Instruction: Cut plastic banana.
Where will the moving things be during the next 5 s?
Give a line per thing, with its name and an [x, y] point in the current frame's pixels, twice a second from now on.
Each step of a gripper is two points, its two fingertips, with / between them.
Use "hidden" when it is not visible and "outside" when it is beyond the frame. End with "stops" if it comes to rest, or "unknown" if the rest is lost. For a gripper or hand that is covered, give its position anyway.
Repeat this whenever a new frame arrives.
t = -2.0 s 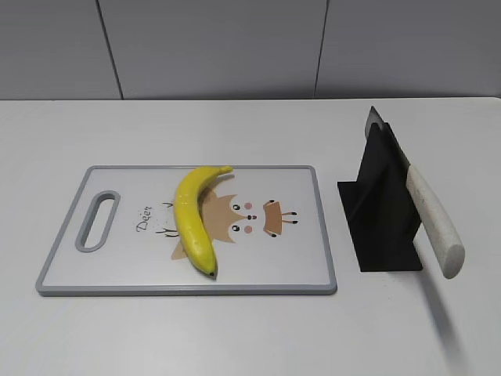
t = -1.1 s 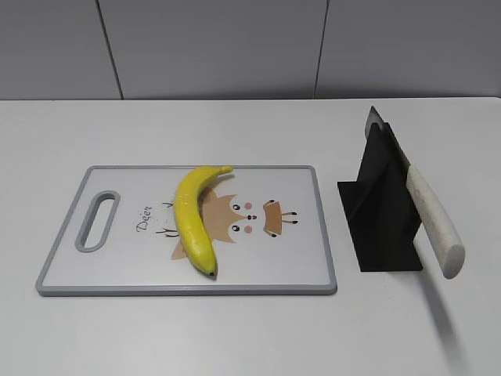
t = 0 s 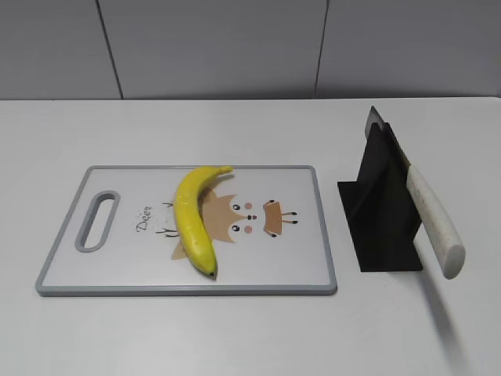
white-handled kitchen knife: [415, 190] [415, 190] [415, 190] [415, 190] [415, 190] [415, 190] [419, 188] [429, 167] [429, 139] [395, 116] [357, 117]
robot's right gripper: outside outside outside [445, 174]/outside [408, 221]/[463, 214] [405, 234]/[447, 230] [413, 237]/[429, 236] [432, 199]/[450, 197] [455, 164]/[472, 160] [421, 144]/[433, 136] [394, 147]/[402, 136]

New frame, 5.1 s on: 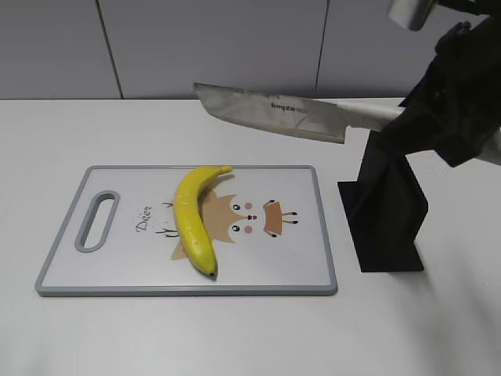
white-handled kitchen knife: [348, 122] [305, 129] [249, 120] [245, 126] [243, 141] [240, 166] [237, 190] [237, 183] [237, 151] [243, 140] [259, 146]
robot's left gripper: outside outside [97, 90]/[102, 126] [139, 123]/[140, 147] [134, 146]/[134, 148] [139, 176]/[139, 177] [152, 212]/[151, 213] [152, 206]/[152, 207] [141, 159]/[141, 160] [138, 135]/[138, 158] [118, 112]/[128, 154]
robot's right gripper: [380, 147]/[387, 135] [349, 145]/[352, 133] [299, 135]/[301, 125] [292, 132]/[293, 121] [284, 146]/[284, 136] [278, 177]/[279, 168] [281, 213]/[282, 203] [283, 208]/[283, 199] [290, 164]/[290, 153] [296, 157]/[296, 146] [310, 151]/[309, 140]

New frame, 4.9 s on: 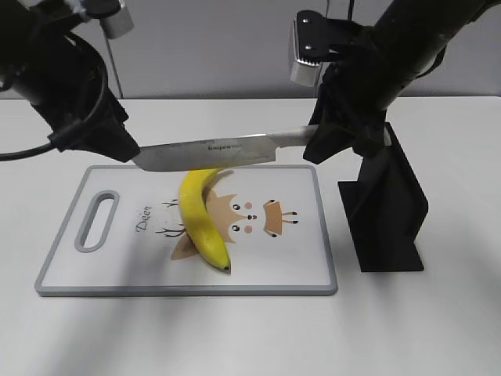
white-handled kitchen knife: [257, 148] [279, 131] [329, 95] [379, 60] [391, 90] [412, 100] [420, 119] [414, 146] [410, 158] [406, 170] [406, 170]
robot's left gripper: [126, 119]/[134, 161] [52, 34]/[85, 70] outside outside outside outside stops
robot's right gripper: [307, 157]/[307, 147] [326, 147]/[326, 137] [345, 120]/[352, 112] [383, 87]/[398, 84] [395, 131]/[410, 129] [414, 127]/[430, 126] [420, 144]/[437, 145] [409, 171]/[425, 171] [408, 179]/[424, 180] [391, 187]/[446, 189] [429, 196]/[484, 182]

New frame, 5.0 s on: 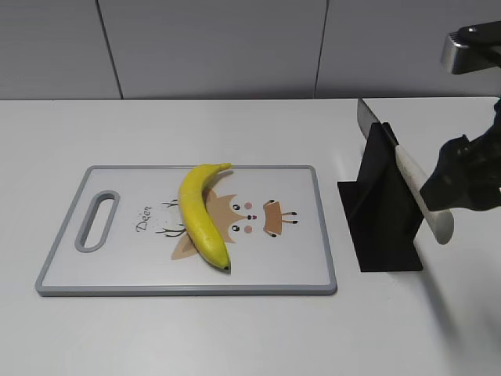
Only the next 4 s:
robot's right gripper: [431, 199]/[486, 183] outside outside outside stops

